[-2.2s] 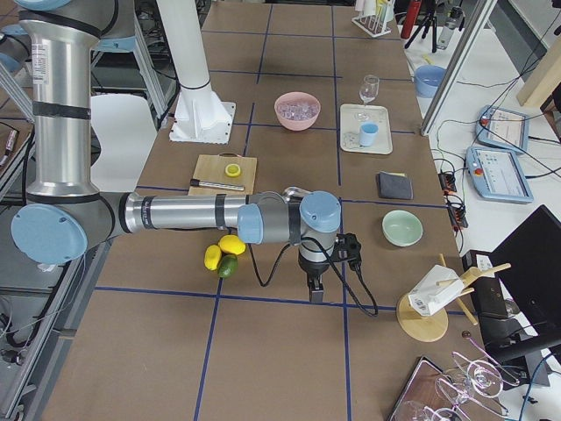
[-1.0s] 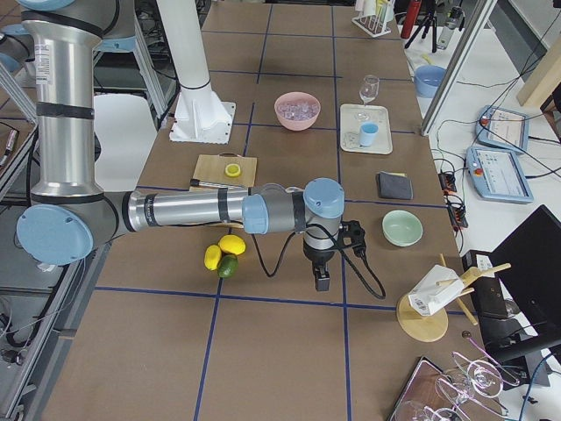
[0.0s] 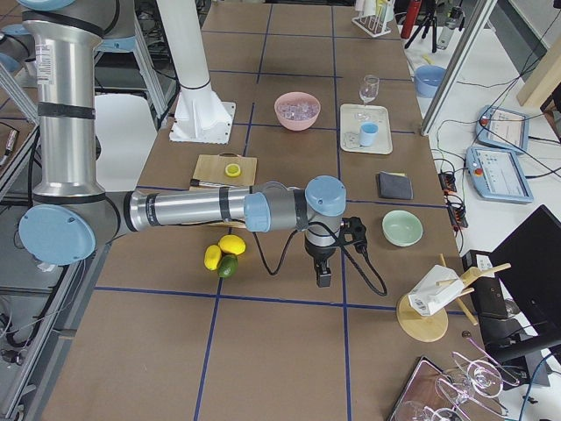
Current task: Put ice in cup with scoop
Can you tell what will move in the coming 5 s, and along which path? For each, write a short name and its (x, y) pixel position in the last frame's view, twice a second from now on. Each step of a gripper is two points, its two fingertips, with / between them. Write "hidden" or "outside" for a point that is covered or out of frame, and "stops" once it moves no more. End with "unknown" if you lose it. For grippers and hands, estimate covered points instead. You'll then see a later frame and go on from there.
robot's left gripper: outside (339, 3)/(328, 9) (339, 27)/(325, 31) (336, 56)/(319, 59) (317, 84)/(299, 86) (308, 97)/(290, 97) (308, 101)/(290, 101) stops
robot's right gripper: (315, 253)/(321, 282) (320, 249)/(326, 278) (320, 248)/(327, 277) (320, 248)/(327, 276) (321, 245)/(327, 274) (320, 241)/(327, 270) (319, 238)/(326, 267) (320, 228)/(326, 256) (309, 188)/(311, 213) (286, 167)/(288, 188) (273, 175)/(272, 195)

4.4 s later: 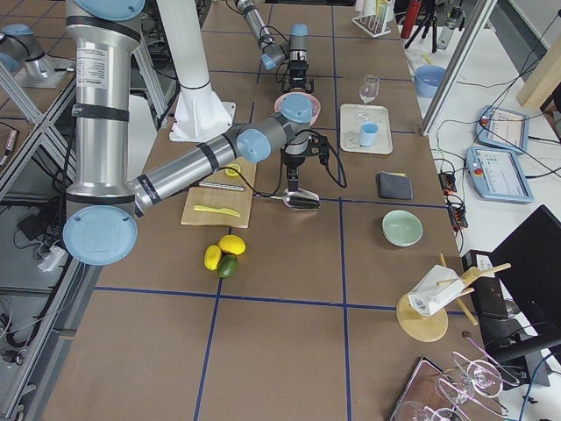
metal scoop: (296, 199) (296, 199) (296, 199) (296, 199) (296, 199) (299, 189) (301, 177) (303, 165) (302, 147) (303, 127) (300, 116)
robot's right gripper: (290, 168)/(291, 190) (275, 172)/(274, 192) (268, 186)/(267, 204) (265, 189)/(264, 205) (263, 190)/(263, 204) (263, 196)/(263, 200) (267, 184)/(267, 189) (269, 172)/(270, 176) (275, 164)/(279, 167) (284, 140)/(288, 142) (279, 114)/(283, 116)

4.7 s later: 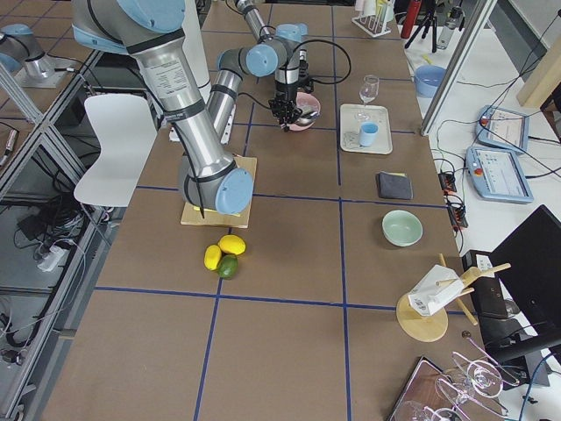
metal scoop: (303, 120) (298, 114) (292, 108) (287, 102) (285, 107) (289, 109) (295, 109) (299, 109) (297, 111) stops
robot's right gripper: (282, 129)/(286, 132) (278, 110)/(282, 111) (271, 94)/(275, 95) (267, 95)/(271, 97) (264, 99)/(269, 100) (269, 105)/(273, 106) (274, 115)/(278, 116) (275, 124)/(279, 125) (274, 132)/(278, 133) stops

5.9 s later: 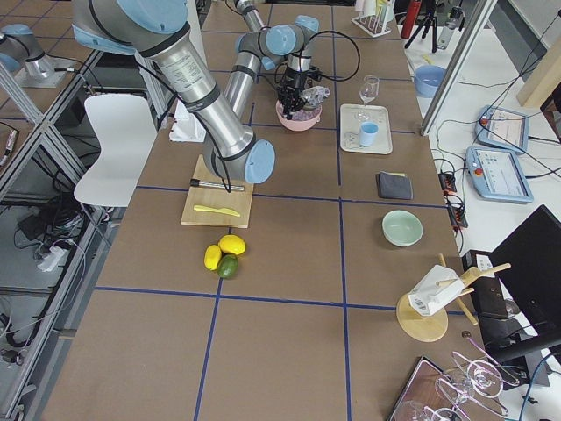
metal scoop: (312, 97) (327, 104) (343, 111) (354, 117) (353, 120) (352, 122) (354, 120) stops
robot's right gripper: (284, 118)/(288, 120) (294, 115)/(297, 117) (313, 119)/(315, 122) (323, 126)/(325, 129) (327, 127)/(330, 129) (327, 126)/(331, 127) (331, 123)/(336, 124) stops

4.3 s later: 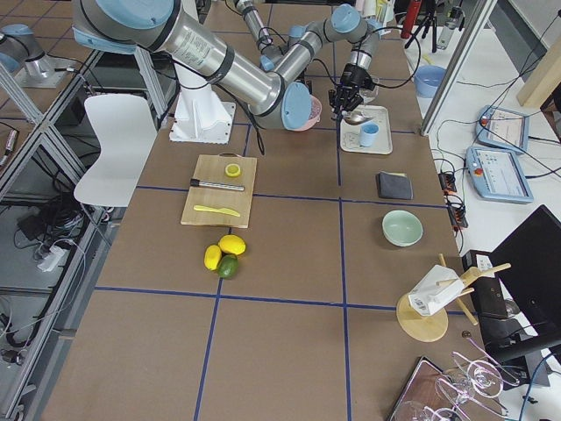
metal scoop: (354, 118) (354, 117) (355, 115) (354, 122) (352, 138) (340, 159) (324, 180) (313, 186) (303, 192) (294, 198) (293, 198)
robot's right gripper: (333, 121)/(337, 122) (333, 121)/(337, 122) (332, 118)/(336, 120) (330, 129)/(333, 131) (318, 147)/(321, 150) (299, 162)/(300, 166) (281, 179)/(281, 183) (267, 182)/(266, 186) (263, 187)/(263, 191) (258, 193)/(257, 197) (255, 193)/(254, 197)

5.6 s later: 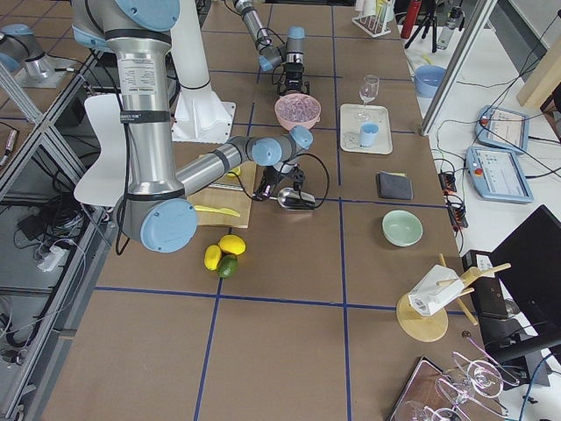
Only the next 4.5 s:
robot's left gripper: (302, 105)/(284, 105) (301, 106)/(283, 105) (301, 106)/(283, 105) (301, 106)/(282, 105) (301, 106)/(282, 105) (300, 106)/(282, 105) (301, 105)/(283, 104) (316, 93)/(299, 94) (340, 67)/(323, 72) (357, 39)/(342, 47)
robot's right gripper: (256, 196)/(256, 200) (260, 190)/(259, 198) (280, 178)/(278, 194) (308, 190)/(305, 206) (332, 221)/(331, 241) (344, 265)/(348, 291) (338, 261)/(344, 290) (327, 257)/(333, 286) stops

